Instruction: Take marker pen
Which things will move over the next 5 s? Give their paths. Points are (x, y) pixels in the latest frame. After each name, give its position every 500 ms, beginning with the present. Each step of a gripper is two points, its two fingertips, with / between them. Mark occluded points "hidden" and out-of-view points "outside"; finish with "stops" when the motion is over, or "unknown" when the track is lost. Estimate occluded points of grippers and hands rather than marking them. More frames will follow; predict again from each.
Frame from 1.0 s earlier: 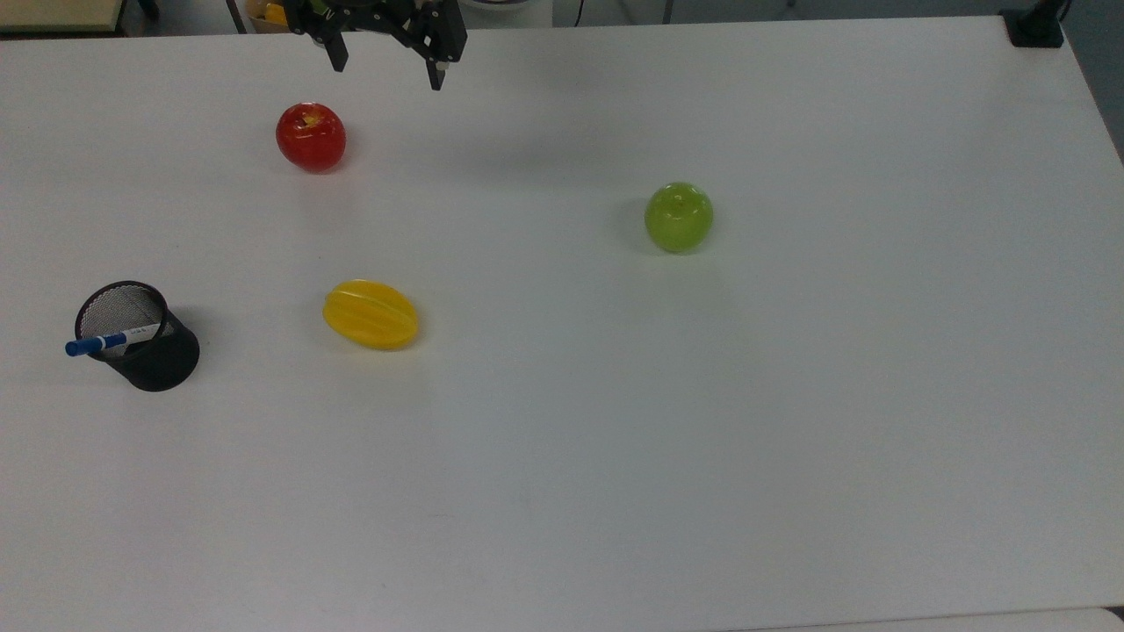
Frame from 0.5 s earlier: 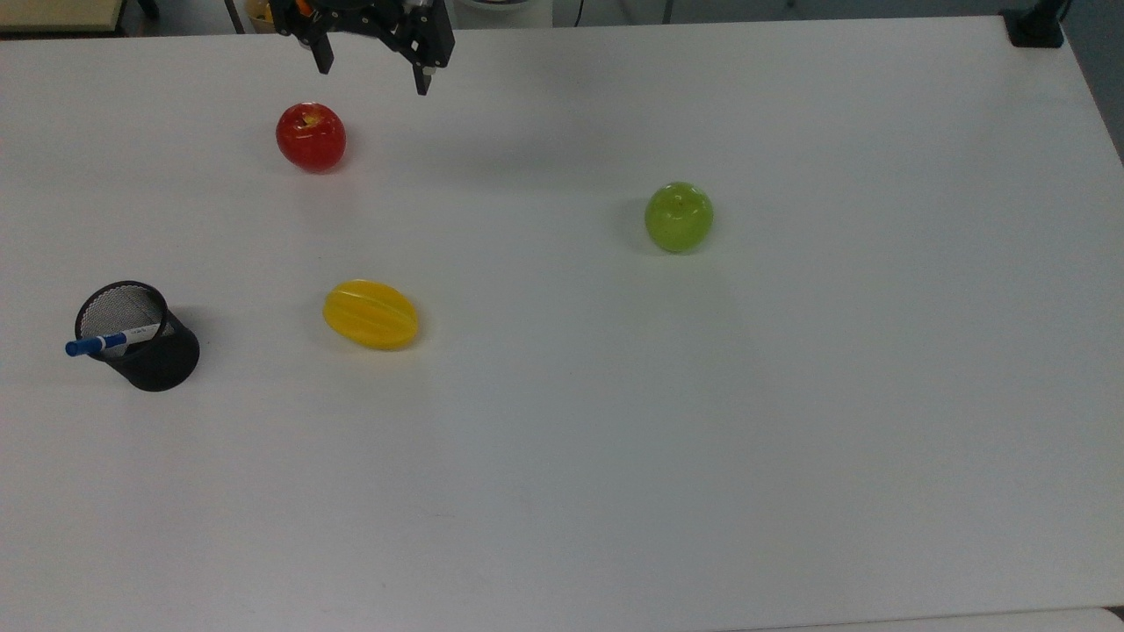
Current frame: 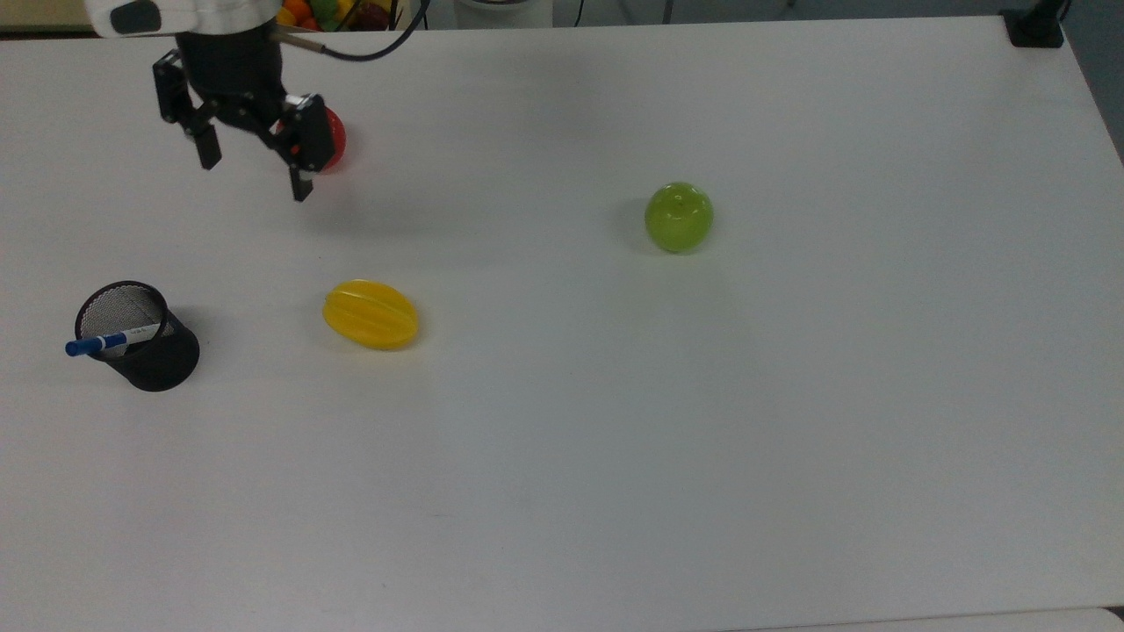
blue and white marker pen: (119, 339) (119, 339) (119, 339) (119, 339) (116, 334) (109, 332) (74, 327) (66, 310) (184, 293) (306, 267) (379, 231)
gripper: (221, 163)/(305, 191) (100, 261)/(173, 298) (39, 293)/(107, 333) (39, 325)/(89, 356) (53, 342)/(70, 352) (49, 343)/(62, 350) outside/(12, 339) outside (117, 302)/(131, 308) (252, 291)/(267, 296) (378, 271)/(394, 274)

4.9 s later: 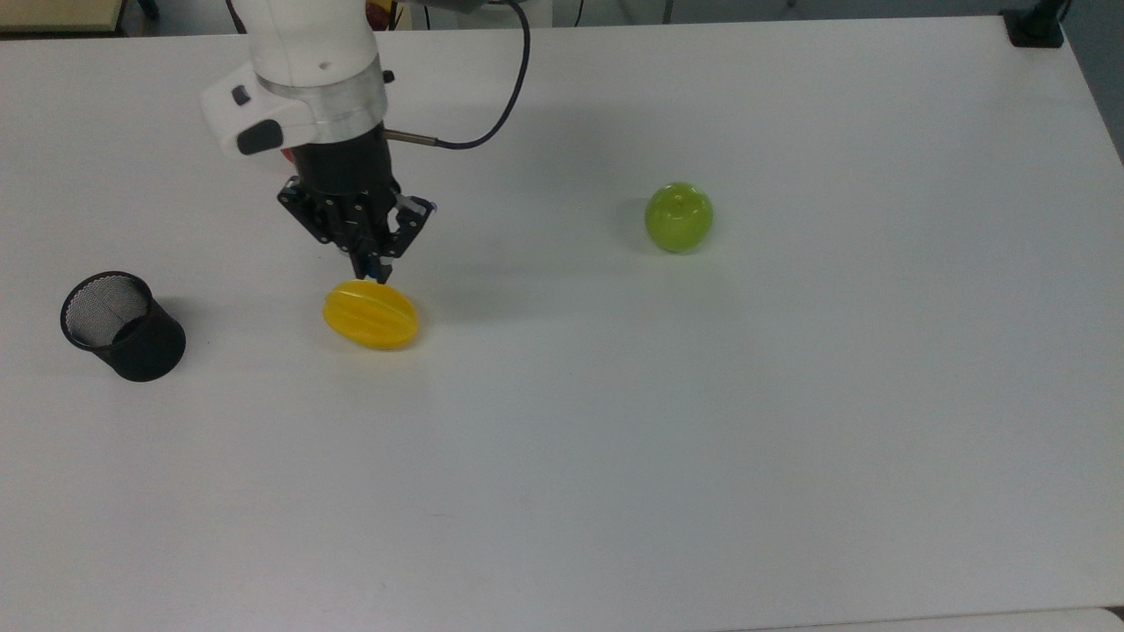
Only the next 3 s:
blue and white marker pen: (369, 235) (457, 202) (501, 198) (507, 208) (511, 220) stops
gripper: (363, 275)/(378, 278) (462, 245)/(477, 245) (505, 247)/(519, 245) (508, 258)/(521, 256) (502, 272)/(524, 270) (470, 271)/(546, 267) (427, 180)/(513, 186)

